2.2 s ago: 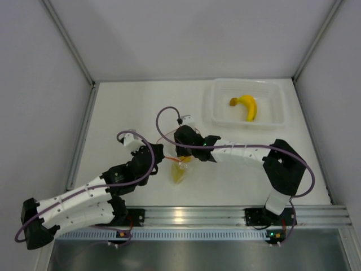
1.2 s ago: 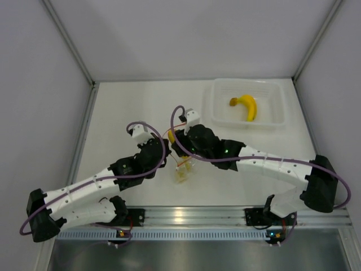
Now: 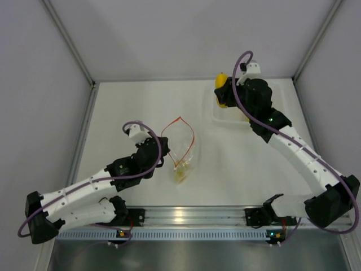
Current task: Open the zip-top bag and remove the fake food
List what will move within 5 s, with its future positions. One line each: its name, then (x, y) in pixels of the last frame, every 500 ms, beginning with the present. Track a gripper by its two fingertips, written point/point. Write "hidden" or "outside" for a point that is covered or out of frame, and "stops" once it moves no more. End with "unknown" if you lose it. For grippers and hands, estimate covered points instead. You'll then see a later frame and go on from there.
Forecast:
clear zip-top bag with red zipper: (180, 149) (178, 150) (177, 150) (178, 151) (180, 152) (181, 154) (182, 155) (182, 156) (178, 157) (191, 158) (203, 160)
oblong yellow fake fruit: (222, 90) (246, 94) (245, 109) (239, 111) stops
yellow-green fake starfruit: (180, 173) (178, 172) (176, 173) (176, 174) (176, 174) (176, 174) (176, 174) (175, 174) (167, 171) (185, 171) (202, 173)
robot's left gripper: (165, 138)/(165, 138) (165, 139)/(165, 139) (163, 139)/(163, 139) (164, 141)/(164, 141) (166, 141)/(166, 141) (168, 141)/(168, 141) (171, 142)/(171, 142) (172, 141)/(172, 141) (177, 132)/(177, 132) (190, 131)/(190, 131) (192, 141)/(192, 141)
robot's right gripper: (217, 90)/(225, 90) (244, 93)/(252, 94) (240, 104)/(252, 105) (235, 100)/(246, 101) (188, 128)/(192, 126) (184, 147)/(188, 145) (185, 150)/(189, 148) (179, 153)/(183, 151) (183, 157)/(187, 156) (199, 154)/(204, 152) (206, 160)/(210, 158)

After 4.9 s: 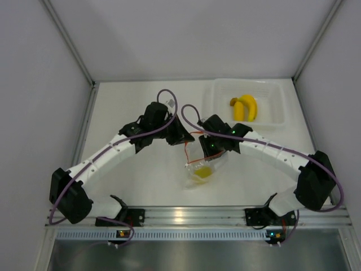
clear zip-top bag with red zipper: (203, 159) (200, 163) (197, 166) (194, 166) (191, 165) (189, 165) (188, 166) (188, 166) (191, 165) (195, 168) (197, 164)
yellow-green fake starfruit: (202, 172) (201, 177) (195, 178) (193, 177) (191, 177) (190, 178) (190, 177) (190, 175) (194, 175) (194, 173) hidden
robot's left gripper: (193, 139)/(193, 139) (186, 149)/(186, 149) (181, 151)/(181, 151) (179, 153)/(179, 153) (179, 155)/(179, 155) (176, 158)/(176, 158) (175, 161)/(175, 161) (173, 166)/(173, 166) (180, 163)/(180, 163) stops
robot's right gripper: (206, 159)/(210, 157) (199, 170)/(207, 166) (195, 179)/(207, 172) (188, 174)/(201, 171) (181, 169)/(197, 164) (183, 172)/(199, 168) (182, 174)/(198, 167) (183, 174)/(196, 162) (185, 171)/(200, 165) (191, 170)/(207, 168) (191, 166)/(208, 165)

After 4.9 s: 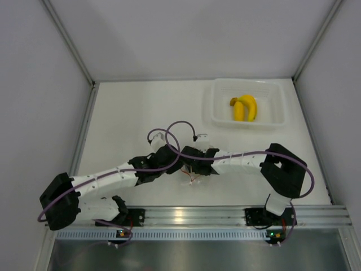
clear zip-top bag with red zipper: (196, 165) (198, 160) (198, 157) (198, 155) (198, 150) (196, 152) (197, 151) (200, 151) (200, 150) (195, 147) (188, 146)
yellow-green fake starfruit: hidden hidden (197, 158) (197, 155) (199, 150) (198, 154) (200, 152) (205, 149) (206, 149) (218, 135) (253, 108)
robot's left gripper: (183, 163)/(183, 163) (187, 163)/(187, 163) (188, 163)/(188, 163) (186, 162)/(186, 162) (186, 152)/(186, 152) (182, 148)/(182, 148) (186, 143)/(186, 143) (191, 145)/(191, 145) (192, 142)/(192, 142) (186, 141)/(186, 141) (175, 140)/(175, 140)
robot's right gripper: (191, 166)/(207, 166) (192, 158)/(208, 157) (192, 155)/(205, 154) (190, 152)/(201, 150) (190, 146)/(202, 144) (189, 154)/(201, 150) (192, 150)/(205, 146) (196, 147)/(208, 143) (195, 150)/(207, 144) (204, 131)/(217, 127) (246, 103)/(258, 106)

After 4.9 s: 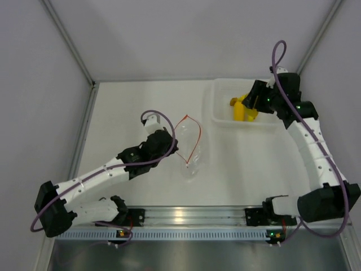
clear zip-top bag with red zipper: (189, 146) (184, 148) (179, 150) (173, 144) (170, 138) (161, 131) (156, 128) (155, 123) stops
yellow-green fake starfruit: (252, 109) (261, 104) (266, 113) (266, 114) (266, 114) hidden (266, 114) stops
robot's left gripper: (176, 141)/(176, 141) (170, 141)/(170, 141) (166, 144)/(166, 144) (159, 137)/(159, 137) (159, 132)/(159, 132) (147, 120)/(147, 120) (154, 112)/(154, 112) (156, 112)/(175, 112) (126, 116)/(148, 109) (95, 134)/(119, 127) (80, 147)/(104, 140)
robot's right gripper: (243, 102)/(255, 105) (256, 103)/(268, 106) (257, 104)/(273, 108) (256, 99)/(276, 104) (213, 116)/(231, 114) (224, 119)/(246, 119) (244, 124)/(267, 124) (248, 128)/(272, 128) (257, 128)/(282, 130) (268, 136)/(295, 138) (278, 144)/(305, 146)

